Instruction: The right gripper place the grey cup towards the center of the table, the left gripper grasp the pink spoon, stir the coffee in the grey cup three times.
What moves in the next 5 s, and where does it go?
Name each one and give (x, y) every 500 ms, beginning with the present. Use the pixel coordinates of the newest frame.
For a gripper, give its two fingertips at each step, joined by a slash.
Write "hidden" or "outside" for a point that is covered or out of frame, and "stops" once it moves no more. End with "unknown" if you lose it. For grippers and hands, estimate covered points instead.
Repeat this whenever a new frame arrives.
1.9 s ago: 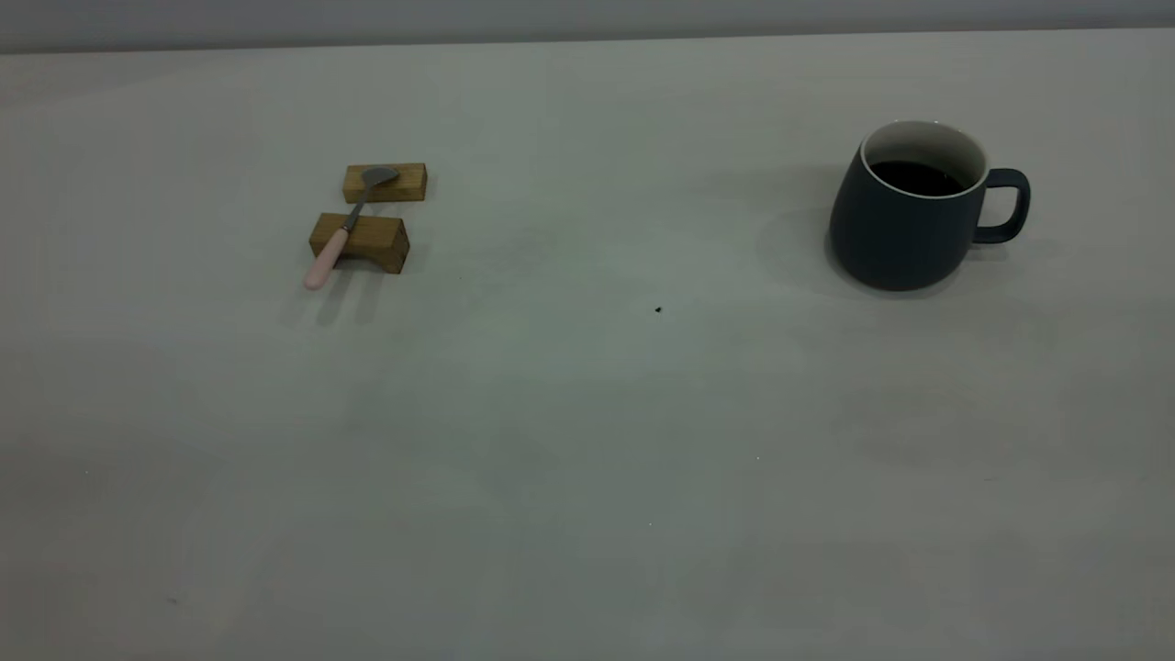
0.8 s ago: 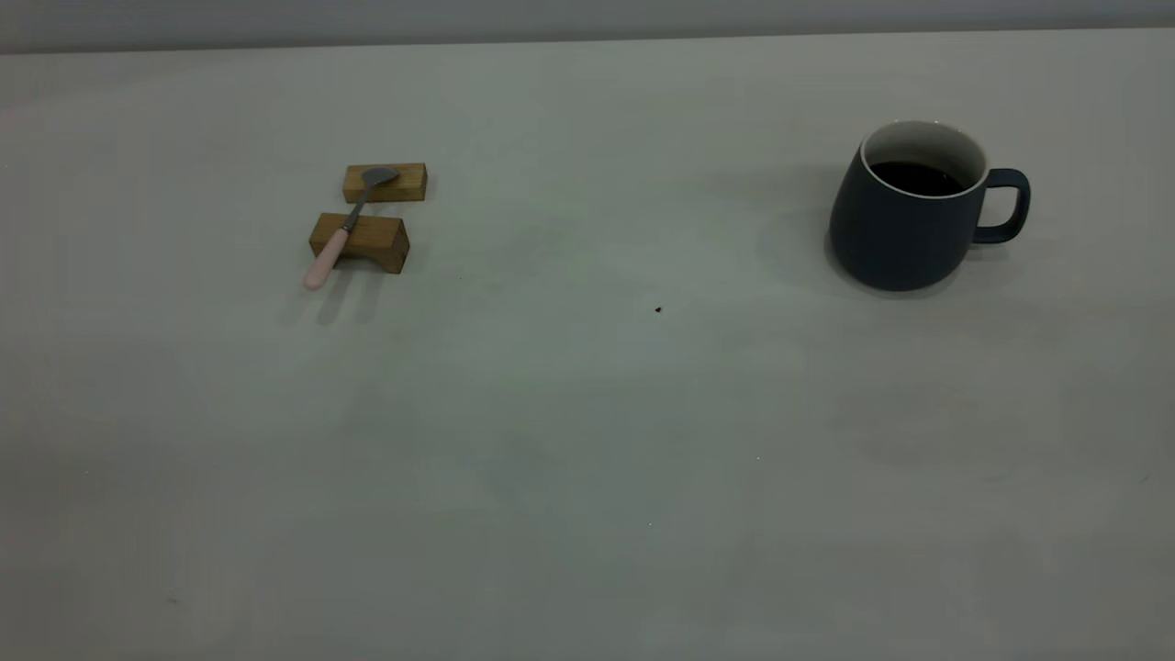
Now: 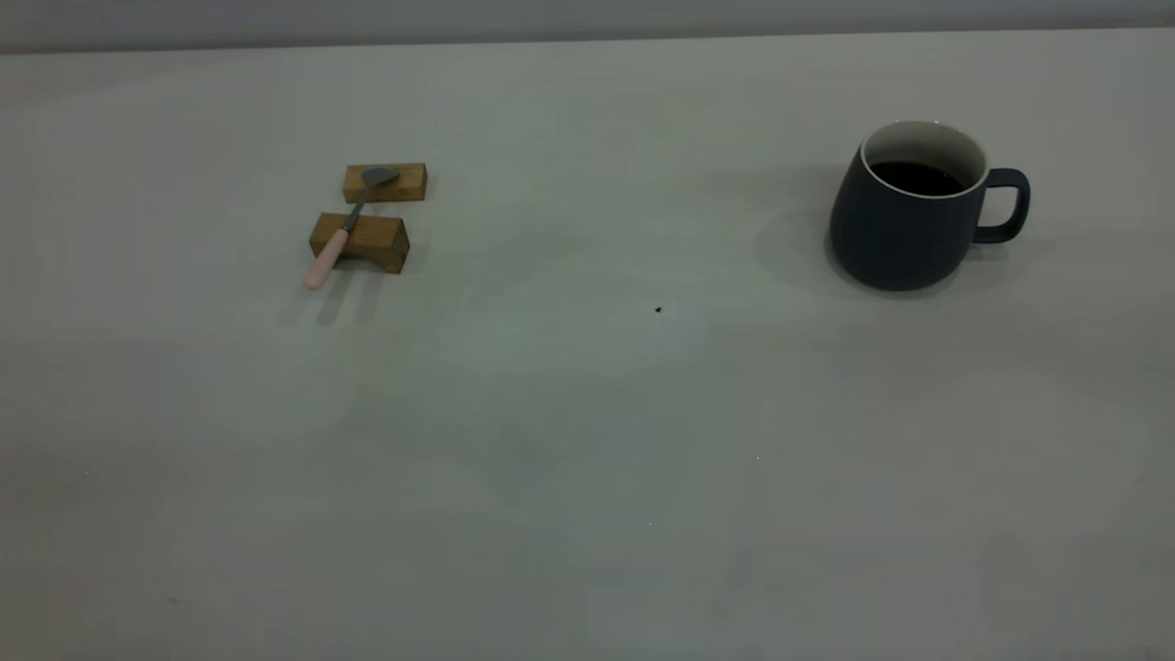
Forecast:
dark grey coffee cup: (916, 206) (916, 206) (916, 206) (916, 206) (884, 207) (740, 223) (635, 215) stops
robot's right gripper: outside outside (1088, 121)/(1091, 74) (1061, 183)/(1049, 143) (970, 212)/(954, 169) (808, 237)/(793, 191) (701, 220)/(697, 172) (761, 6)/outside outside outside outside

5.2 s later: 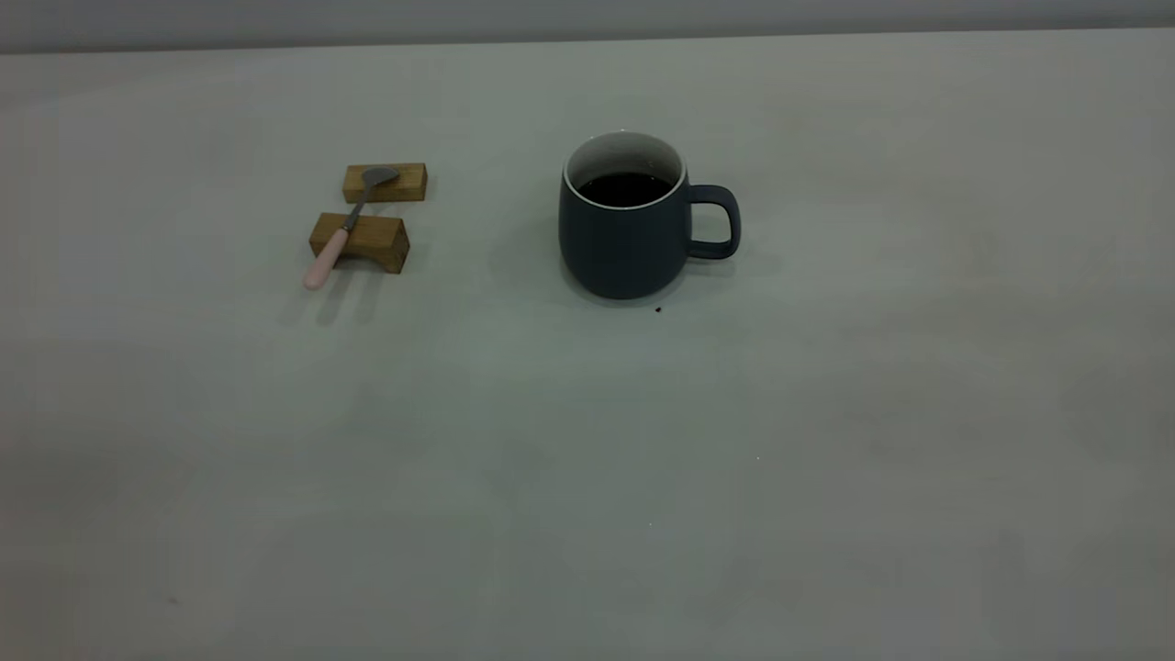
pink-handled spoon: (349, 228) (349, 228) (349, 228) (349, 228) (349, 228) (349, 228) (349, 228) (349, 228) (344, 190) hidden hidden
robot's left gripper: outside outside outside outside outside (119, 187)/(205, 175) (287, 236)/(360, 228) (301, 287)/(368, 280) (336, 268)/(352, 265) outside outside

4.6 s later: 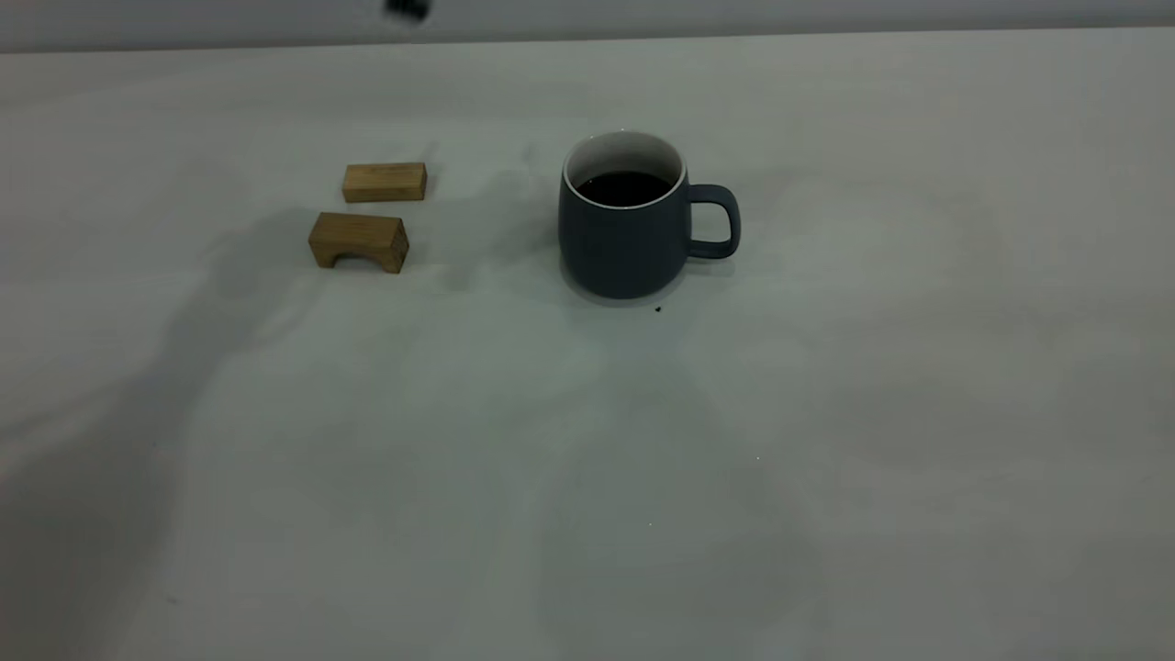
pink-handled spoon: hidden (626, 26) (628, 47) (631, 85) (634, 123) (627, 146) (611, 155) (647, 116) (641, 130) (634, 146) (629, 160)
robot's left gripper: outside outside outside (698, 93)/(694, 85) (665, 106)/(659, 98) (721, 115)/(716, 106) (675, 122)/(672, 113) (705, 78)/(700, 68) (720, 133)/(718, 124) (658, 125)/(655, 118) (689, 131)/(684, 123)

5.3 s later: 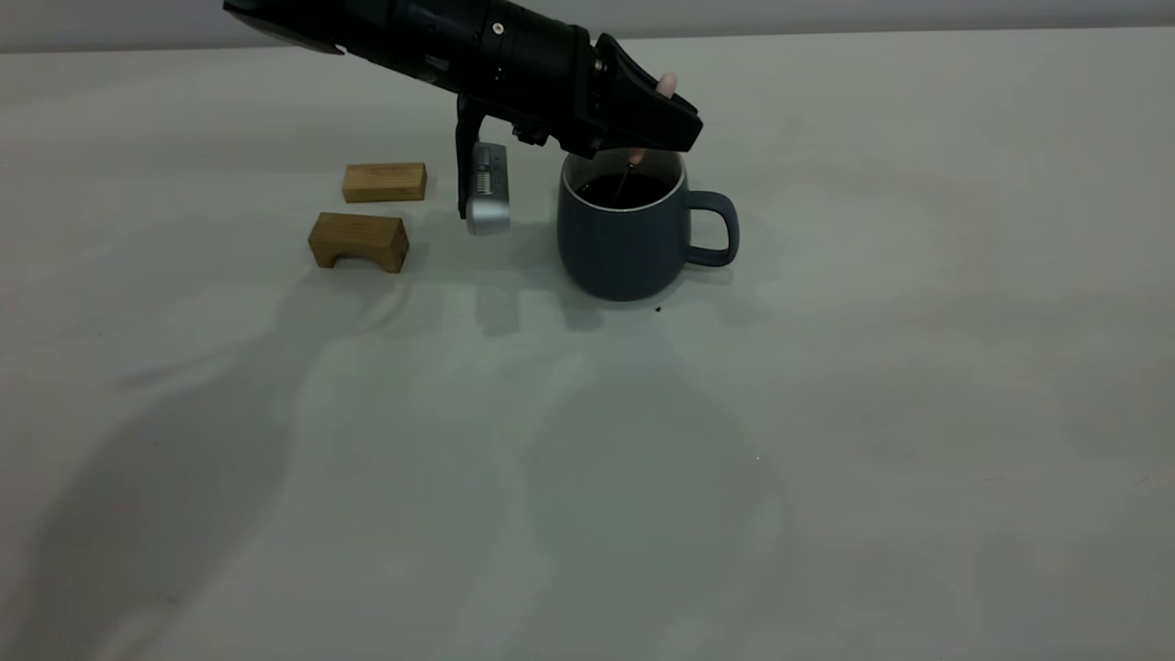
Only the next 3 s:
pink-handled spoon: (633, 162) (646, 188) (661, 180) stops
robot's left gripper: (695, 134)/(691, 126) (697, 174)/(697, 142) (569, 201)/(618, 144) (390, 103)/(473, 56) outside outside outside

